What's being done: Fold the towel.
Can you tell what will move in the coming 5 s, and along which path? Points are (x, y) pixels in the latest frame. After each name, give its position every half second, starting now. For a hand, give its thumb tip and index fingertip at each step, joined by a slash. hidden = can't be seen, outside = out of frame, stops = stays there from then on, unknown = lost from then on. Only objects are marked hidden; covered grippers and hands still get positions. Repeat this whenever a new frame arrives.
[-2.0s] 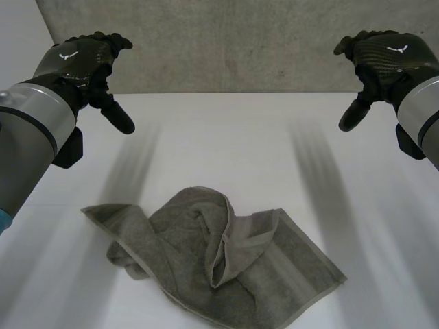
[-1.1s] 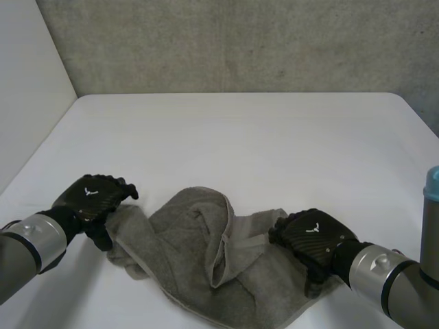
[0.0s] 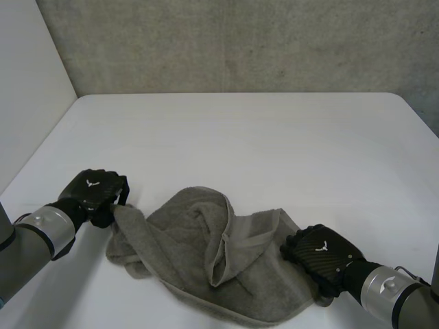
gray towel: (221, 254) (219, 251) (217, 247) (217, 236) (216, 226) (221, 154) (222, 97) (220, 171) (237, 201) (233, 199) (231, 186)
left robot hand: (111, 218)/(121, 205) (111, 218)/(122, 205) (112, 219)/(122, 205) (104, 207)/(115, 192) (97, 194)/(107, 179) (92, 187)/(103, 171) outside (102, 196)/(111, 181) (81, 242)/(94, 224) (104, 197)/(114, 184) (127, 162)/(134, 148)
right robot hand: (319, 289)/(286, 256) (318, 275)/(289, 245) (317, 261)/(292, 234) (340, 229)/(317, 207) (363, 197)/(343, 181) (377, 178)/(359, 165) outside (346, 191)/(333, 176) (411, 234)/(392, 217) (372, 195)/(359, 183) (340, 162)/(332, 151)

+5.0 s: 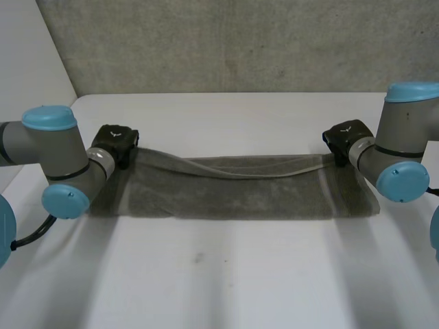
gray towel: (231, 186) (231, 187) (231, 187) (237, 188) (252, 190) (262, 190) (237, 199) (234, 199) (232, 200) (230, 200) (226, 209)
left robot hand: (127, 162)/(134, 148) (123, 167)/(138, 116) (116, 178)/(130, 119) (116, 202)/(130, 142) (117, 205)/(131, 145) (117, 206)/(131, 144) (119, 208)/(133, 145) (126, 205)/(141, 141) (132, 203)/(148, 138) (139, 200)/(156, 134) (164, 225)/(175, 164)
right robot hand: (340, 162)/(332, 151) (356, 146)/(345, 99) (366, 168)/(355, 121) (374, 216)/(361, 186) (396, 206)/(385, 188) (281, 152)/(259, 133) (224, 194)/(195, 147) (228, 193)/(201, 154) (232, 191)/(208, 161) (236, 190)/(215, 168) (245, 215)/(222, 178)

